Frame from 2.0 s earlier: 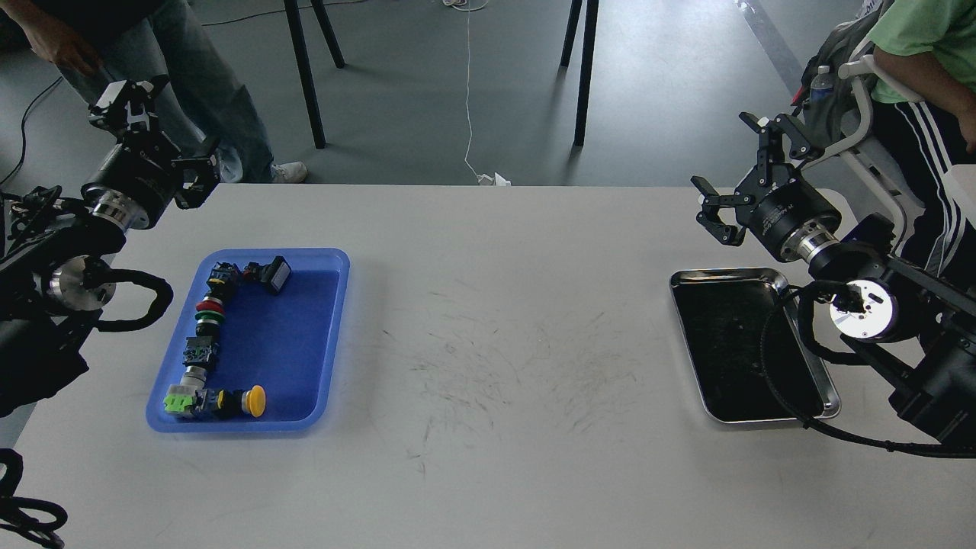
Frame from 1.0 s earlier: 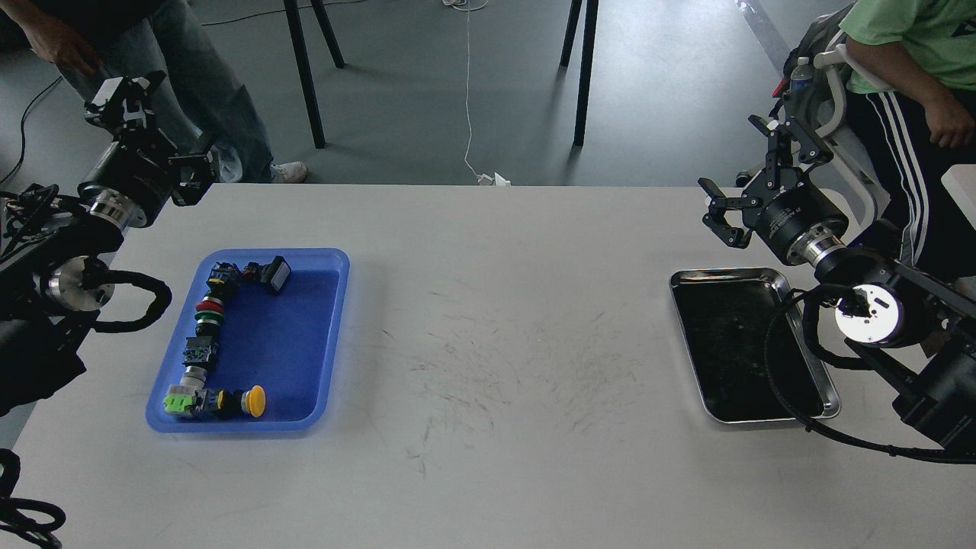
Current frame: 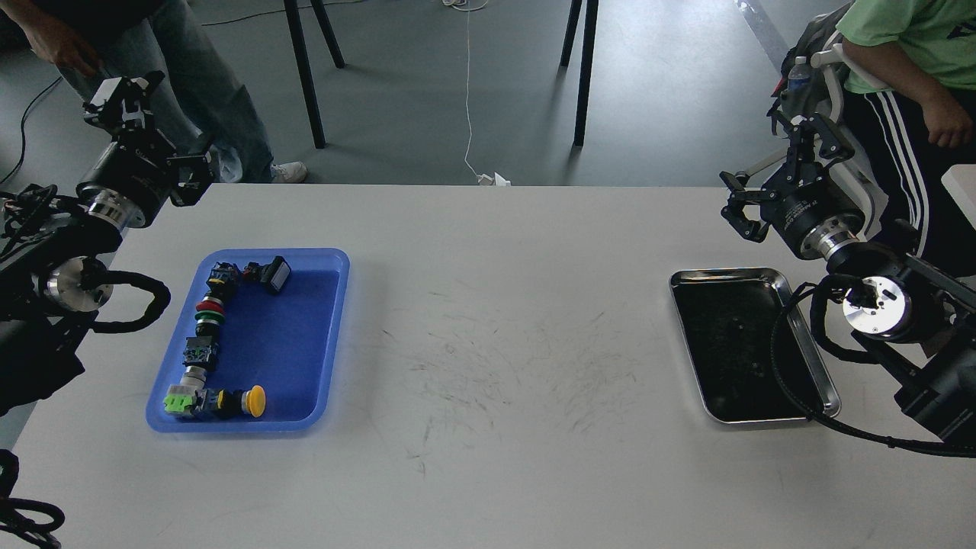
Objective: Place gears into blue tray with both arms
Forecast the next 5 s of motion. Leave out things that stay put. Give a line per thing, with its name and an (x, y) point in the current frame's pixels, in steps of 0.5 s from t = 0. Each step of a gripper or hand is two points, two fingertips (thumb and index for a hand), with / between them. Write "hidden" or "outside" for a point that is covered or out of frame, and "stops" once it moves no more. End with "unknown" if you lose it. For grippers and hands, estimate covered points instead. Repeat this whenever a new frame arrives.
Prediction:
robot's right gripper: (779, 115)/(729, 170) (778, 114)/(727, 169) (777, 115)/(726, 170) (776, 115)/(726, 171) (778, 117)/(729, 173) (795, 127)/(764, 190) (781, 150)/(783, 214) (788, 156)/(815, 206) (752, 229)/(801, 253) (751, 287)/(807, 294) (702, 311)/(754, 314)

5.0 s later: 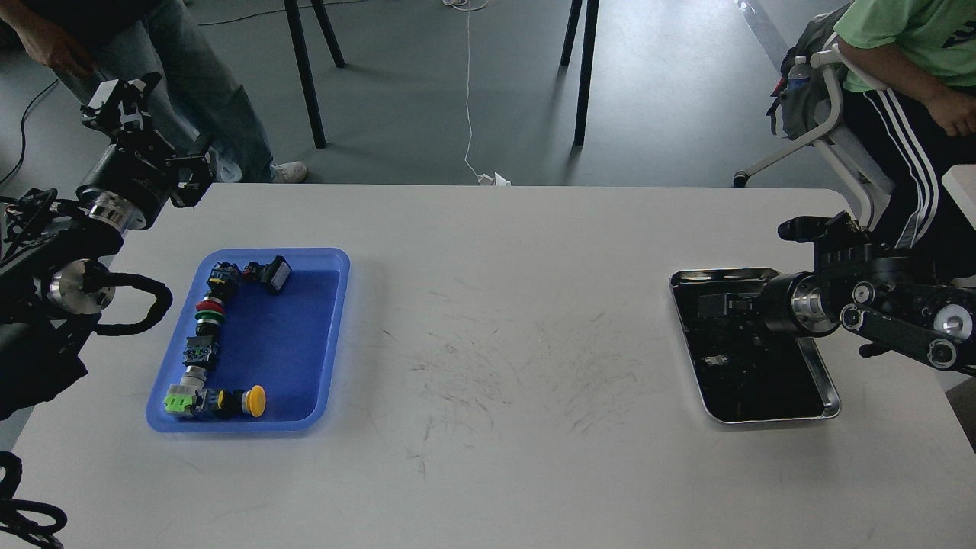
robot's left gripper: (154, 80)/(206, 134) (156, 81)/(207, 136) (156, 88)/(207, 142) (156, 89)/(207, 142) (156, 92)/(207, 145) (156, 94)/(206, 147) (157, 97)/(207, 150) (157, 100)/(207, 152) (157, 101)/(207, 153) (158, 101)/(208, 154) (159, 109)/(208, 161)
robot's right gripper: (703, 310)/(755, 313) (706, 300)/(760, 298) (726, 310)/(781, 306) (727, 316)/(781, 312) (722, 323)/(773, 319) (718, 326)/(759, 322) (724, 330)/(760, 326) (721, 328)/(751, 324) (722, 328)/(744, 324) (726, 323)/(738, 320) (727, 316)/(733, 315)

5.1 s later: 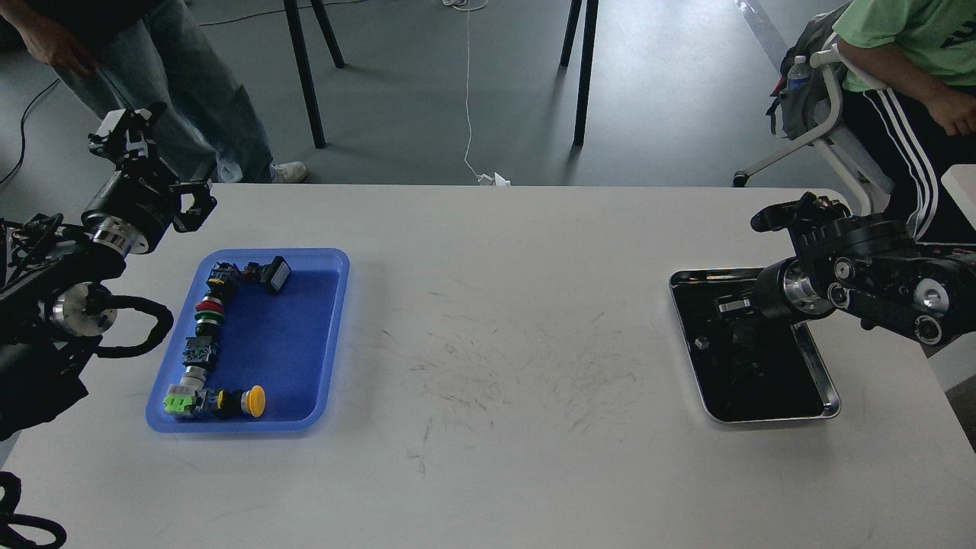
small black gear: (726, 311) (684, 264) (575, 247) (493, 273) (464, 304) (438, 335) (441, 353) stops
human hand on the left: (95, 64)/(85, 78) (95, 64)/(85, 78) (95, 64)/(84, 76) (94, 62)/(83, 75) (92, 61)/(81, 73) (90, 59)/(79, 72) (90, 59)/(79, 72) (90, 59)/(79, 72) (90, 59)/(79, 72) (80, 51)/(69, 64) (58, 34)/(47, 44)
robot's left gripper: (159, 109)/(208, 161) (143, 106)/(193, 159) (78, 92)/(133, 147) (58, 89)/(115, 145) (52, 90)/(110, 147) (44, 88)/(102, 145) (41, 89)/(100, 146) (41, 93)/(100, 149) outside/(55, 147) outside/(21, 157) (0, 91)/(53, 151)
robot's right gripper: (729, 312)/(732, 312) (696, 267)/(696, 267) (579, 245)/(579, 245) (441, 286)/(441, 286) (444, 323)/(444, 323) (437, 335)/(437, 334) (440, 360)/(441, 359) (431, 365)/(455, 350) (428, 353)/(454, 338) (418, 327)/(446, 314) (414, 238)/(450, 237)

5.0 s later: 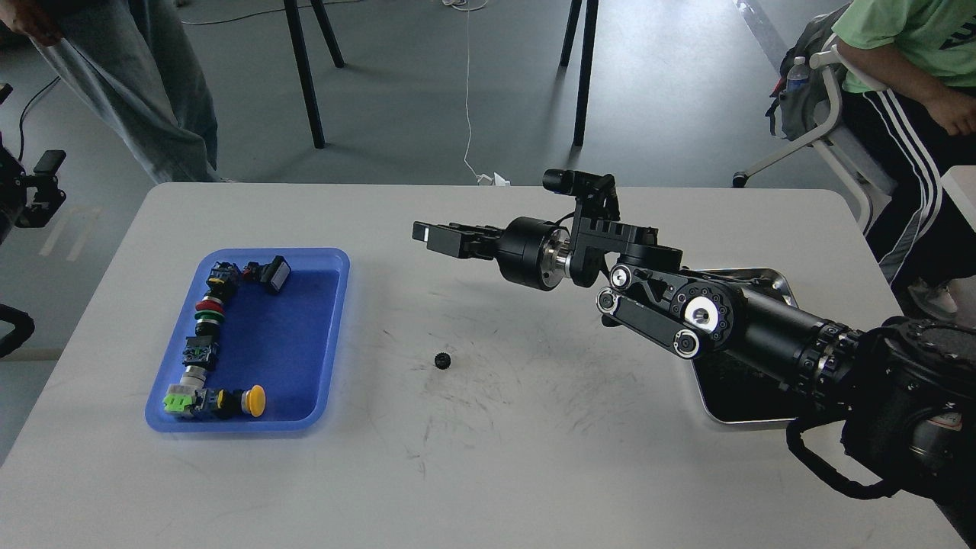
human hand on the left: (58, 34)/(47, 44) outside (110, 18)/(95, 35) (49, 21)/(34, 40) outside outside outside outside outside outside outside
robot's left gripper: outside/(51, 151) (92, 70)/(127, 132) (190, 51)/(209, 113) (292, 29)/(301, 91) (292, 69)/(299, 126) (399, 128)/(391, 169) (430, 204)/(413, 229) (484, 292)/(454, 285) (480, 281)/(452, 281) (504, 331)/(473, 299) (492, 338)/(460, 317)
robot's right gripper: (412, 244)/(448, 242) (483, 141)/(509, 167) (633, 86)/(643, 125) (691, 96)/(694, 137) (698, 103)/(701, 144) (702, 107)/(704, 148) (744, 93)/(735, 142) (799, 107)/(781, 158) (802, 109)/(785, 160) (802, 111)/(785, 162) (815, 137)/(795, 188)

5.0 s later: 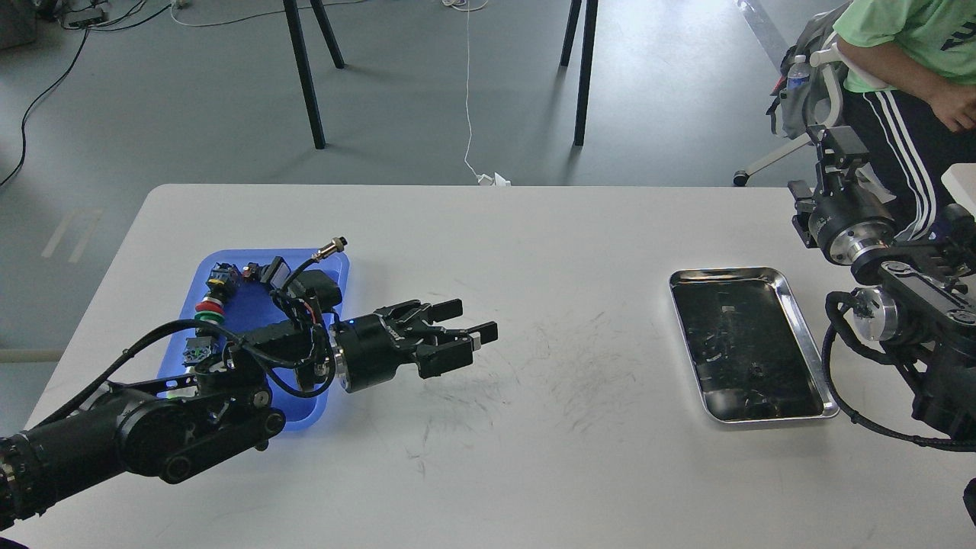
small black gear: hidden (442, 360) (442, 360) (442, 360) (442, 360) (442, 360) (442, 360) (442, 360) (442, 360) (432, 350) (375, 312)
robot's left gripper: (493, 331)/(461, 312) (458, 341)/(425, 319) (469, 367)/(440, 340) (476, 369)/(448, 334) (463, 379)/(437, 347) (461, 381)/(438, 352) (457, 372)/(440, 350) (458, 371)/(444, 353) (455, 368)/(445, 355) (454, 361)/(450, 356) (381, 311)/(377, 306)
robot's right gripper: (815, 133)/(796, 183) (809, 147)/(790, 196) stops

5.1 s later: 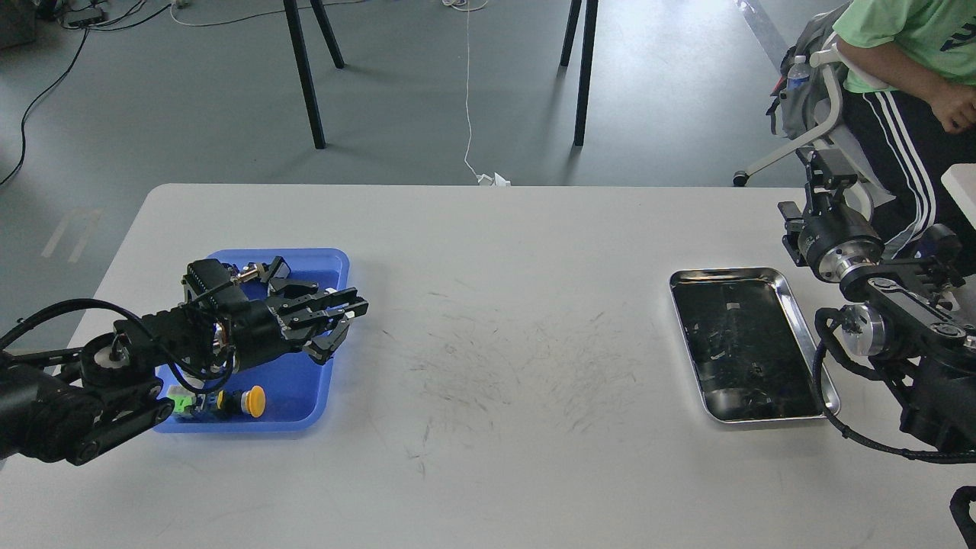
small black gear: (355, 300) (283, 300) (270, 309) (271, 317) stops
robot's left gripper: (361, 303)/(356, 298) (281, 299)/(276, 295) (277, 313)/(271, 308) (281, 312)/(266, 299) (269, 289)/(247, 276) (193, 166)/(170, 181) (166, 82)/(166, 126) (213, 85)/(220, 133) (238, 84)/(264, 141) (242, 89)/(272, 145) (246, 91)/(277, 147)
robot's right gripper: (803, 151)/(785, 200) (801, 150)/(783, 200) (802, 150)/(784, 200) (805, 149)/(787, 199) (804, 149)/(786, 199) (775, 145)/(760, 195) (727, 174)/(730, 222) (731, 254)/(763, 282) (762, 300)/(807, 304) (739, 294)/(786, 289) (728, 349)/(771, 325)

